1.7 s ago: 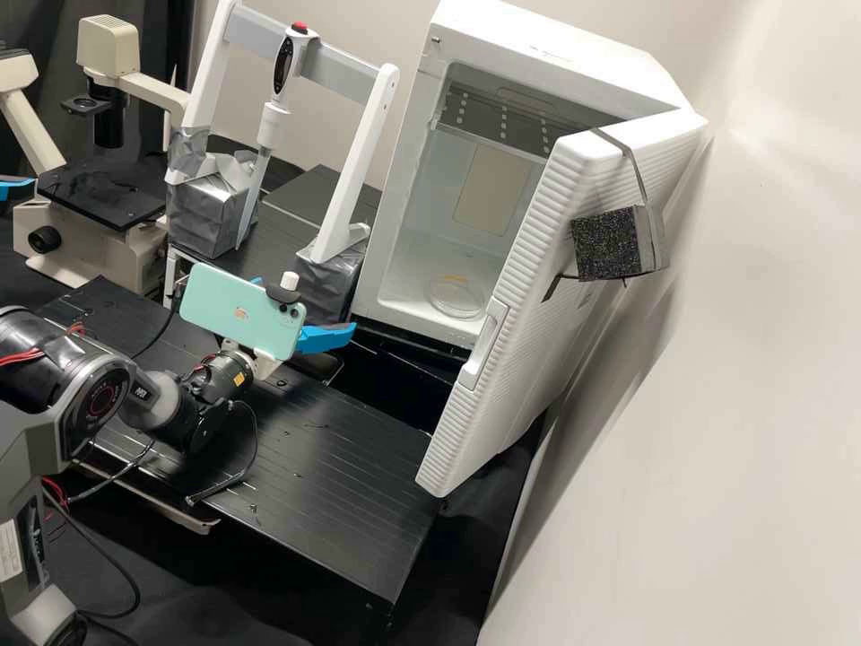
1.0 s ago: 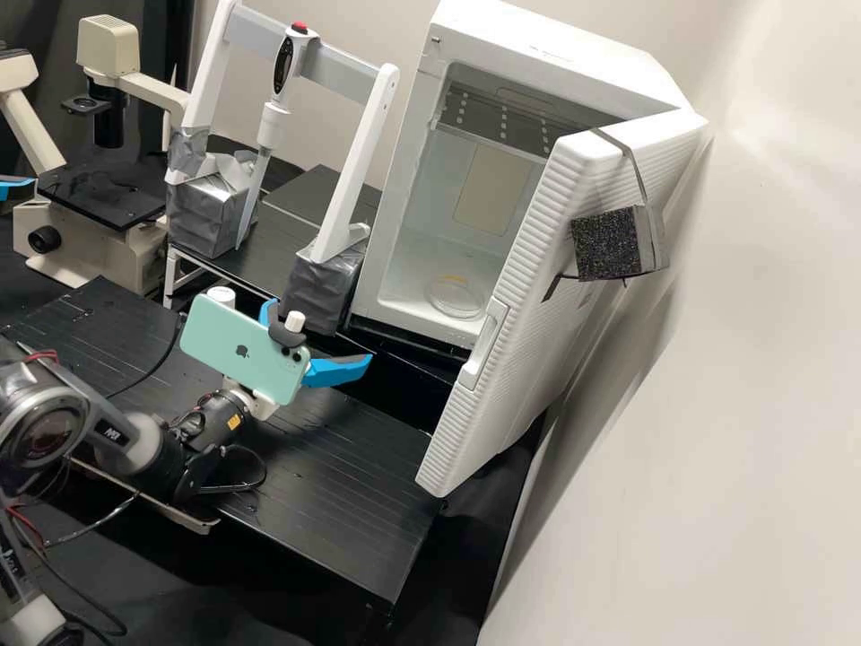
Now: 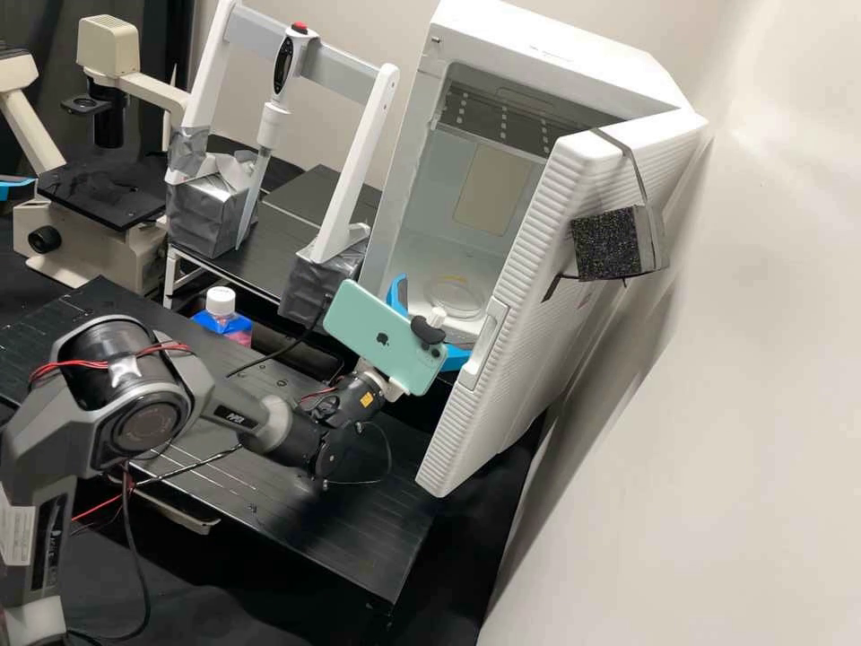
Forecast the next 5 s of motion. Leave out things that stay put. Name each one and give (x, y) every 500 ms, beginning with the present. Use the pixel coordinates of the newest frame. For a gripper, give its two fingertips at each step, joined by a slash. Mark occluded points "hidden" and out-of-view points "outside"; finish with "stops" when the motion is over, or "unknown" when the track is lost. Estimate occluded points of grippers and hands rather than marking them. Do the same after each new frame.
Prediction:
clear petri dish: (456, 296) (456, 296) (456, 296) (456, 296) (456, 296) (455, 296) (457, 295) (452, 296) (429, 315) (337, 308) (207, 276)
robot's right gripper: (493, 349)/(405, 282) (506, 326)/(421, 268) (498, 329)/(413, 277) (484, 317)/(435, 288) (482, 324)/(433, 294) (482, 321)/(434, 292) (484, 319)/(435, 290) (506, 304)/(454, 275) (472, 330)/(418, 296) (386, 345)/(327, 314) (253, 284)/(179, 269)

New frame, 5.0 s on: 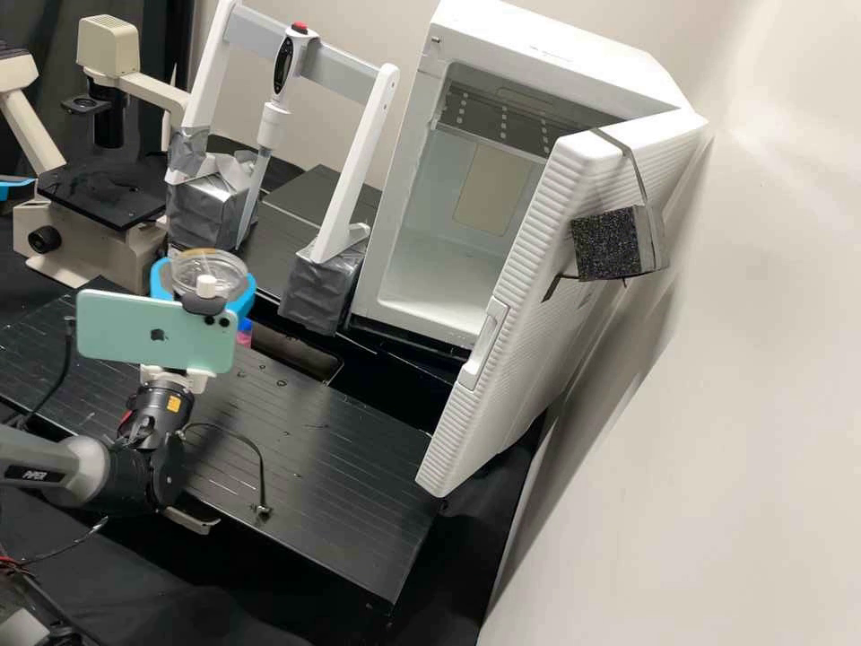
clear petri dish: (207, 276) (164, 241) (129, 212) (127, 204) (113, 193) (100, 184) (110, 183) hidden hidden hidden hidden
robot's right gripper: (253, 284)/(179, 269) (169, 223)/(90, 216) (176, 217)/(100, 211) (178, 214)/(103, 209) (160, 190)/(87, 187) (136, 178)/(66, 174) (140, 181)/(74, 175) (140, 177)/(76, 172) (137, 178)/(75, 170) (141, 174)/(80, 166) (143, 176)/(82, 168)

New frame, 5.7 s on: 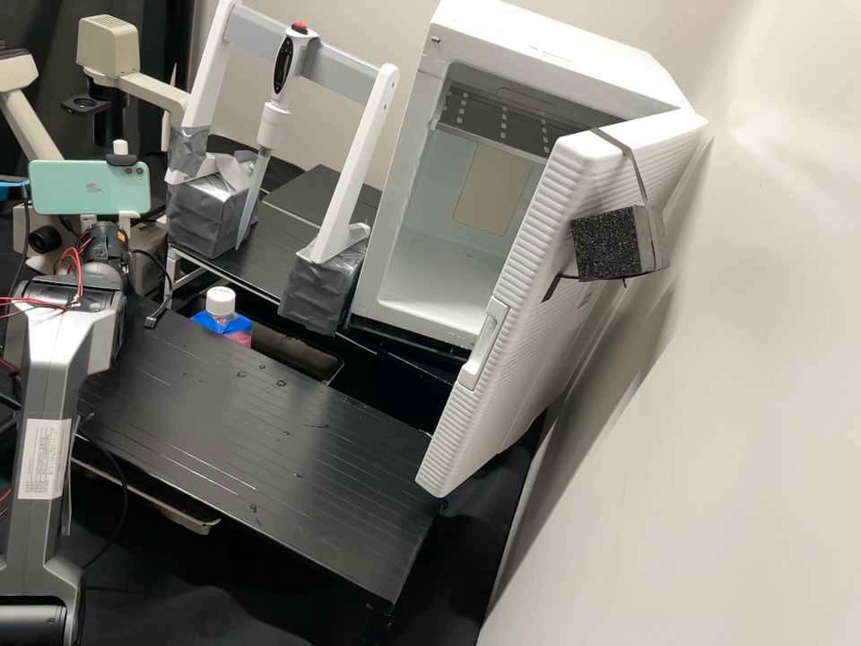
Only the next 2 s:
robot's right gripper: (159, 180)/(54, 172) (156, 187)/(50, 180) (164, 177)/(48, 172) (166, 200)/(37, 196) (266, 283)/(147, 243)

